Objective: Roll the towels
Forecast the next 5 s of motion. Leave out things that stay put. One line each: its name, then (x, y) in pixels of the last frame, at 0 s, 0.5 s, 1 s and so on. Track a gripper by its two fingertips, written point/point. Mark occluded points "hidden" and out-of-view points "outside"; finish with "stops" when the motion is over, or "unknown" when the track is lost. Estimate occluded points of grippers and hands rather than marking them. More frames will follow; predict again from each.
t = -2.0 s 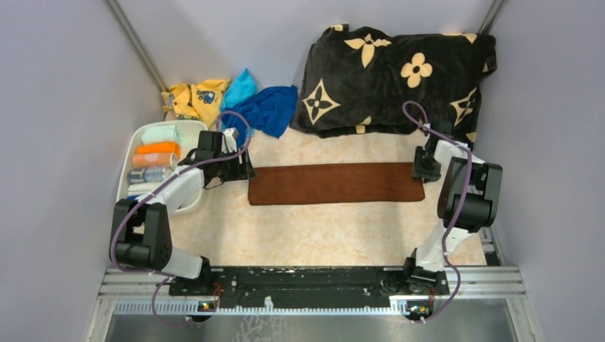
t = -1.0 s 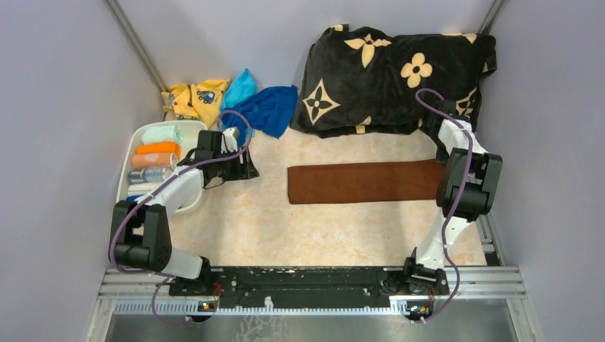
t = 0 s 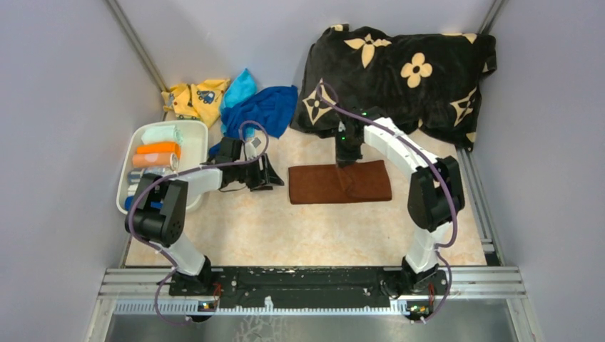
brown towel: (340, 182) (335, 183) (333, 183) (332, 183) (331, 183) (329, 183) (328, 184) (326, 184) (325, 185) (321, 187) (319, 185)
robot's left gripper: (274, 187)/(284, 183) (282, 190)/(289, 187) (288, 192)/(290, 191) (289, 192)/(290, 192) (289, 192)/(290, 192) (278, 189)/(286, 187) (288, 185)/(298, 183) (294, 187)/(294, 187) (286, 190)/(286, 190) (269, 184)/(278, 182) (283, 174)/(284, 174)
robot's right gripper: (338, 167)/(339, 167) (312, 172)/(313, 172) (303, 177)/(304, 177) (299, 177)/(299, 177) (291, 181)/(295, 182) (309, 167)/(320, 170) (352, 172)/(368, 178) (357, 171)/(373, 176) (353, 174)/(369, 178) (344, 167)/(357, 171) (340, 168)/(350, 172)

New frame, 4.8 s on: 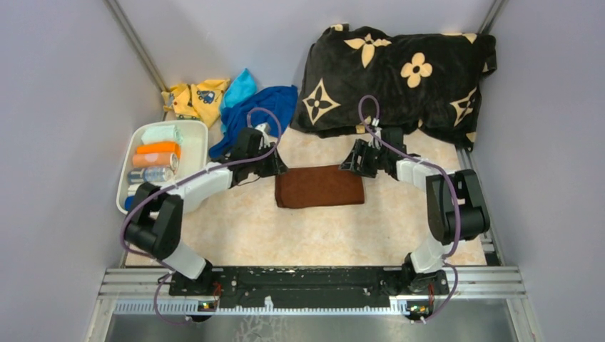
brown towel: (320, 187) (318, 184) (318, 184) (315, 188) (312, 192) (310, 191) (307, 189) (307, 189) (306, 187) (303, 182) (302, 180)
robot's left gripper: (283, 171)/(287, 170) (276, 168)/(277, 167) (285, 168)/(292, 167) (283, 170)/(291, 170) (268, 154)/(283, 154) (275, 177)/(287, 176) (295, 148)/(308, 148) (252, 139)/(268, 136) (235, 192)/(252, 184) (238, 196)/(254, 186) (250, 203)/(263, 192)
robot's right gripper: (340, 168)/(352, 172) (342, 168)/(352, 172) (341, 182)/(350, 186) (315, 218)/(325, 218) (314, 195)/(327, 192) (332, 209)/(345, 207) (314, 216)/(329, 214) (314, 202)/(326, 190) (293, 216)/(301, 206) (274, 196)/(284, 184) (288, 218)/(294, 206)

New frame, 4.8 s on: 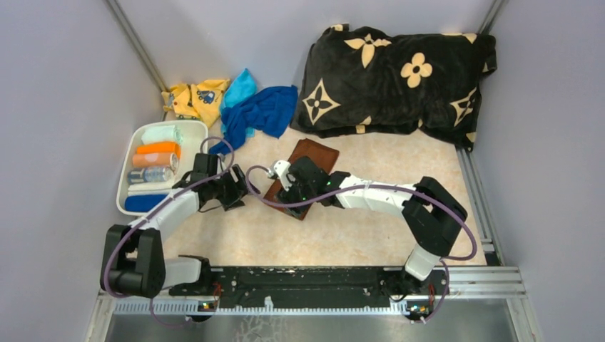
robot's left gripper: (245, 203)/(259, 192) (255, 204)/(268, 193) (261, 211)/(273, 199) (266, 210)/(275, 199) (267, 200)/(269, 199) (252, 206)/(262, 198) (252, 219)/(262, 209) (263, 210)/(271, 202) (268, 206)/(273, 200) stops
robot's right gripper: (286, 212)/(294, 199) (292, 222)/(298, 210) (294, 214)/(295, 213) (293, 215)/(293, 215) (293, 214)/(294, 214) (297, 216)/(297, 216) (297, 217)/(298, 217) (298, 216)/(298, 216) (299, 216)/(299, 216) (297, 207)/(303, 204) (282, 219)/(287, 212)

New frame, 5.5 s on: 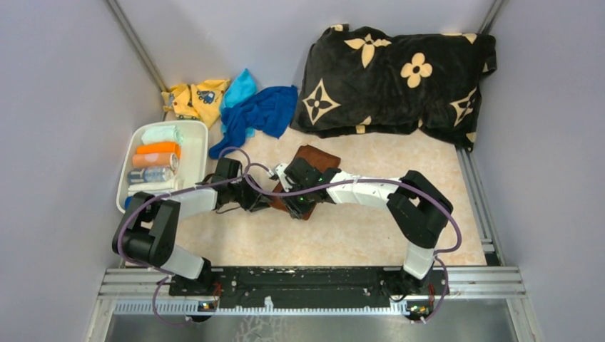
robot's left gripper: (269, 204)/(273, 200) (269, 203)/(274, 199) (270, 203)/(274, 199) (260, 206)/(269, 197) (256, 210)/(267, 200) (265, 209)/(272, 202) (267, 207)/(273, 201) (267, 207)/(273, 201) (267, 208)/(274, 200) (257, 205)/(268, 194) (262, 207)/(271, 198)
robot's right gripper: (292, 216)/(298, 209) (295, 220)/(300, 212) (299, 214)/(301, 210) (292, 221)/(293, 220) (295, 220)/(295, 220) (295, 219)/(296, 219) (295, 214)/(302, 209) (287, 221)/(294, 210) (296, 219)/(299, 214) (291, 220)/(291, 219) (291, 218)/(292, 218)

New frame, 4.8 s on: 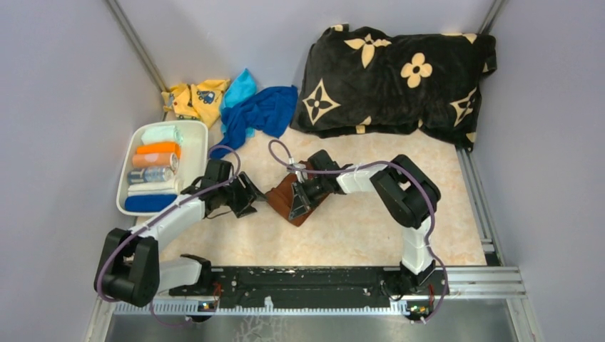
robot's left gripper: (257, 209)/(268, 199) (268, 206)/(275, 199) (270, 204)/(276, 197) (270, 204)/(276, 197) (270, 203)/(277, 195) (260, 203)/(273, 192) (264, 205)/(276, 194) (278, 199)/(287, 192) stops
robot's right gripper: (290, 218)/(290, 218) (292, 216)/(293, 216) (289, 214)/(297, 206) (291, 221)/(298, 211) (296, 214)/(299, 209) (293, 211)/(294, 210) (294, 214)/(294, 214) (297, 212)/(300, 212) (292, 212)/(302, 203) (293, 218)/(302, 206) (300, 212)/(302, 209)

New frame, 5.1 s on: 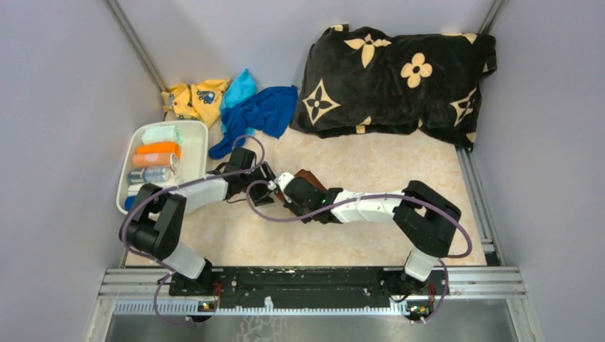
robot's left gripper: (274, 200)/(286, 190) (264, 207)/(278, 196) (276, 204)/(286, 196) (277, 203)/(287, 195) (278, 203)/(289, 195) (277, 202)/(290, 191) (273, 203)/(285, 191) (286, 208)/(296, 197) (294, 207)/(303, 199) (302, 201)/(304, 199) (261, 156)/(266, 155)
robot's right gripper: (299, 212)/(302, 210) (294, 216)/(295, 216) (297, 214)/(300, 215) (294, 208)/(307, 199) (293, 220)/(304, 207) (302, 212)/(305, 209) (298, 212)/(301, 211) (299, 214)/(301, 215) (301, 215)/(302, 216) (301, 212)/(304, 216) (304, 208)/(316, 208)

